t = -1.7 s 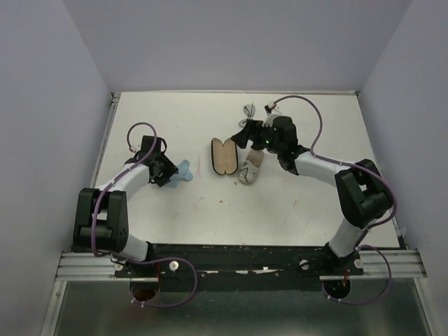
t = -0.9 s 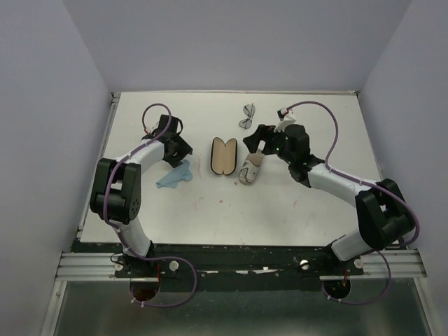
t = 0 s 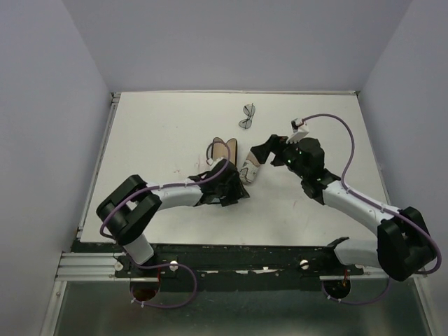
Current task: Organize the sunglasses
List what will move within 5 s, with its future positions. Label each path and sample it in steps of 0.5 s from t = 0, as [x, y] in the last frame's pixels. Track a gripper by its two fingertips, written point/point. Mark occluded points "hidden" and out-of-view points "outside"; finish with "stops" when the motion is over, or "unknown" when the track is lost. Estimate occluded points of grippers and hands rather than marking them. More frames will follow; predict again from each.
light blue cleaning cloth: [218, 195] [214, 193] [208, 192] [204, 192] [210, 196] [228, 201] [225, 199] [228, 198] [226, 196] [224, 200] [247, 184]
robot's left gripper: [237, 200]/[248, 194] [239, 189]/[259, 183] [163, 206]/[179, 191] [160, 212]/[176, 197] [158, 208]/[172, 192] [158, 202]/[175, 187] [162, 201]/[180, 188] [162, 201]/[180, 188] [162, 201]/[181, 189] [163, 203]/[182, 190] [167, 201]/[186, 190]
robot's right gripper: [253, 148]/[270, 147] [261, 160]/[279, 161] [210, 203]/[225, 197] [212, 201]/[218, 198] [213, 188]/[213, 188] [225, 186]/[225, 186] [244, 208]/[244, 208] [249, 202]/[249, 202] [225, 197]/[225, 197] [255, 202]/[255, 202] [249, 180]/[249, 180]

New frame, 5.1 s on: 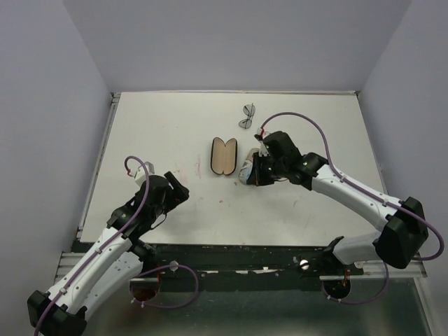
light blue cleaning cloth: [250, 176] [223, 188] [212, 199] [244, 206] [252, 209] [254, 209] [254, 209] [253, 209] [249, 211] [242, 214] [234, 213]
robot's left gripper: [167, 201]/[187, 190] [165, 201]/[184, 190] [160, 206]/[179, 194] [182, 205]/[201, 197] [200, 210]/[220, 206] [224, 207]/[239, 205] [236, 207]/[243, 206] [238, 204]/[238, 204] [236, 198]/[236, 198] [234, 215]/[234, 215] [217, 199]/[217, 199]
robot's right gripper: [248, 181]/[248, 181] [212, 177]/[212, 177] [221, 191]/[221, 191] [269, 213]/[269, 213] [268, 222]/[280, 222] [265, 202]/[277, 203] [262, 201]/[274, 203] [259, 203]/[268, 203] [254, 198]/[254, 198] [249, 215]/[249, 215] [244, 201]/[244, 201]

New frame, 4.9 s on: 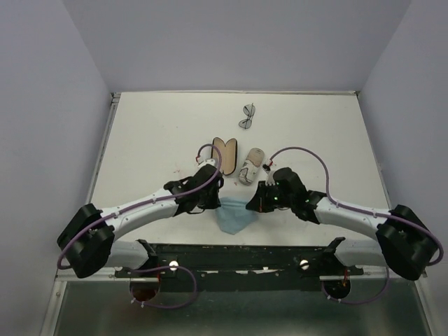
light blue cleaning cloth: [234, 215] [230, 207] [227, 200] [227, 200] [228, 200] [228, 200] [228, 200] [229, 201] [232, 208] [240, 221] [239, 222]
robot's left gripper: [219, 203]/[219, 203] [210, 189]/[212, 189] [198, 195]/[220, 194] [195, 214]/[216, 213] [198, 215]/[217, 213] [216, 216]/[226, 216] [218, 219]/[225, 219] [222, 217]/[222, 217] [221, 217]/[221, 217] [237, 235]/[237, 235] [230, 228]/[230, 228]
robot's right gripper: [247, 206]/[247, 206] [234, 187]/[242, 186] [245, 192]/[255, 191] [249, 203]/[254, 203] [248, 203]/[248, 203] [248, 204]/[248, 204] [247, 205]/[247, 205] [246, 206]/[246, 206] [243, 206]/[243, 206] [249, 216]/[249, 216] [252, 209]/[252, 209]

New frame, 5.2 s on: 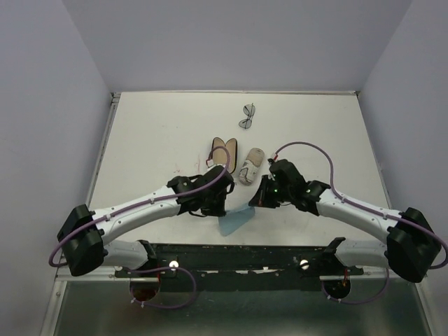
light blue cleaning cloth: [235, 219] [231, 211] stops
robot's left gripper: [224, 214]/[224, 214] [212, 204]/[212, 204] [219, 207]/[219, 207] [223, 215]/[223, 215] [224, 219]/[224, 219] [222, 221]/[223, 221] [209, 221]/[221, 222] [224, 212]/[234, 211] [218, 216]/[228, 215] [199, 215]/[211, 213] [185, 193]/[207, 186]
robot's right gripper: [250, 203]/[250, 203] [238, 187]/[238, 187] [242, 191]/[242, 191] [245, 199]/[245, 199] [247, 206]/[247, 206] [247, 208]/[247, 208] [250, 211]/[255, 212] [242, 205]/[242, 205] [244, 210]/[244, 210] [244, 210]/[244, 210] [232, 173]/[250, 174]

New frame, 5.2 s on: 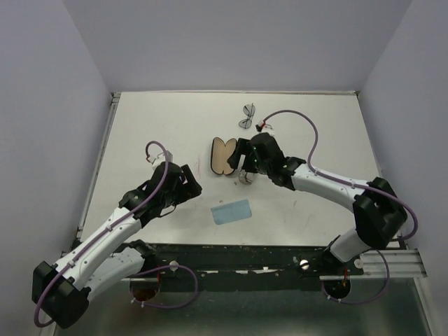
black glasses case with tan lining: [224, 156] [224, 156] [220, 159] [213, 164] [209, 167] [208, 168] [207, 169] stops
robot's left gripper: [179, 196]/[200, 187] [174, 204]/[194, 196] [172, 204]/[193, 196] [168, 203]/[188, 193] [167, 204]/[188, 194] [167, 204]/[188, 195] [167, 205]/[188, 195] stops
robot's right gripper: [230, 160]/[248, 162] [229, 152]/[243, 155] [228, 156]/[234, 156] [217, 163]/[219, 161] [218, 170]/[221, 169] [218, 173]/[223, 173] [209, 183]/[217, 182] [208, 180]/[216, 180] [213, 174]/[221, 174] [214, 169]/[219, 169] [212, 167]/[214, 164]

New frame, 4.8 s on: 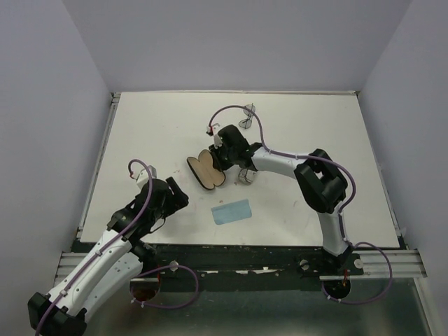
light blue cleaning cloth: [232, 211] [232, 211] [232, 211] [232, 211] [232, 211] [232, 211] [231, 211] [227, 213] [225, 202] [217, 181] [208, 165]
robot's left gripper: [166, 207]/[186, 196] [165, 209]/[185, 198] [166, 209]/[185, 198] [185, 214]/[202, 205] [208, 216]/[215, 214] [215, 213]/[217, 213] [215, 213]/[215, 213] [211, 214]/[211, 214] [211, 198]/[211, 198] [203, 184]/[203, 184] [196, 160]/[196, 160]
robot's right gripper: [213, 167]/[217, 165] [205, 166]/[207, 161] [207, 164]/[211, 150] [239, 161]/[254, 159] [250, 198]/[258, 198] [247, 205]/[252, 204] [245, 206]/[247, 206] [242, 206]/[242, 206] [237, 194]/[237, 194] [228, 177]/[228, 177] [214, 158]/[214, 158]

